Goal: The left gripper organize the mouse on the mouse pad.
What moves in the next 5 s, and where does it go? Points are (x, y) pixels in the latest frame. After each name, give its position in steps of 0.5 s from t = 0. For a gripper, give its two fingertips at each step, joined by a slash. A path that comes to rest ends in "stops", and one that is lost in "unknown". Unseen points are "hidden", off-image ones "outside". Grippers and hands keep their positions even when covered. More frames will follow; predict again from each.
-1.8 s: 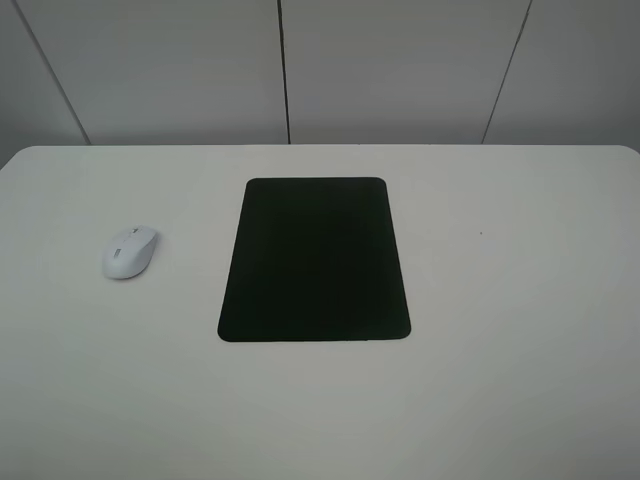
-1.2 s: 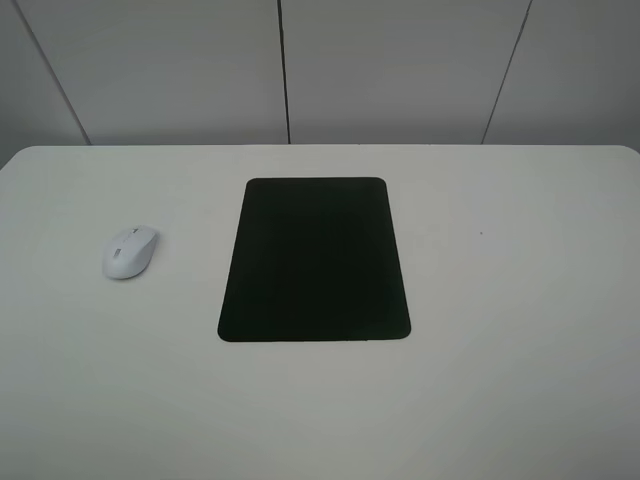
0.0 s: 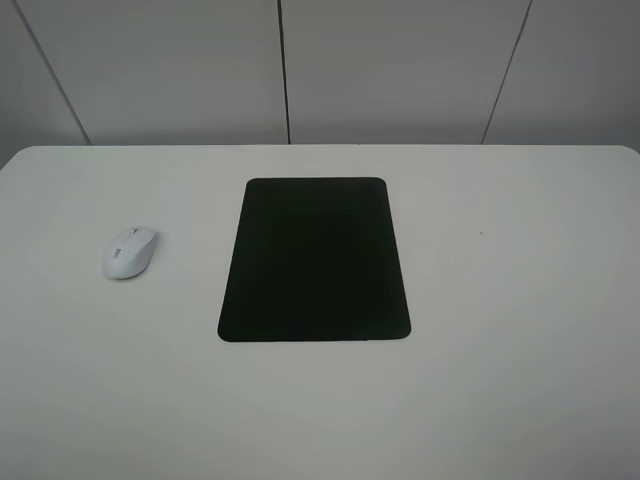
left gripper: outside outside (2, 204)/(80, 204) (40, 222)/(110, 219) (74, 235)/(137, 232) (92, 237)/(152, 234) (96, 246)/(155, 246) (100, 252)/(158, 254) (102, 257)/(160, 259) (103, 262)/(160, 263) (108, 264)/(154, 265)

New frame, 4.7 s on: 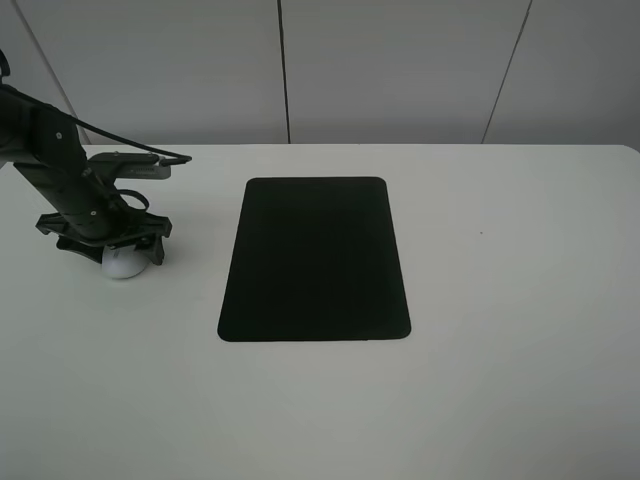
white computer mouse: (130, 252) (131, 252) (131, 253) (125, 241) (165, 227) (246, 223) (296, 228) (312, 235) stops
left gripper: (103, 264)/(160, 265) (108, 263)/(154, 265) (107, 264)/(154, 265) (100, 253)/(150, 254) (140, 239)/(191, 240) (221, 232)/(270, 235) (273, 236)/(320, 239) (290, 243)/(334, 246) stops

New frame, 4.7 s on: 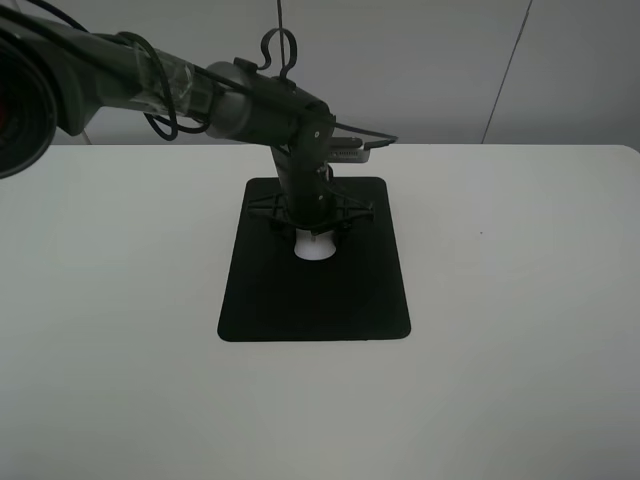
left gripper: (294, 243)/(337, 246) (294, 243)/(337, 246) (290, 242)/(339, 246) (284, 241)/(341, 245) (275, 203)/(336, 209) (258, 158)/(324, 168) (226, 137)/(291, 149) (150, 143)/(217, 153) (62, 149)/(106, 154) (0, 151)/(21, 152) outside

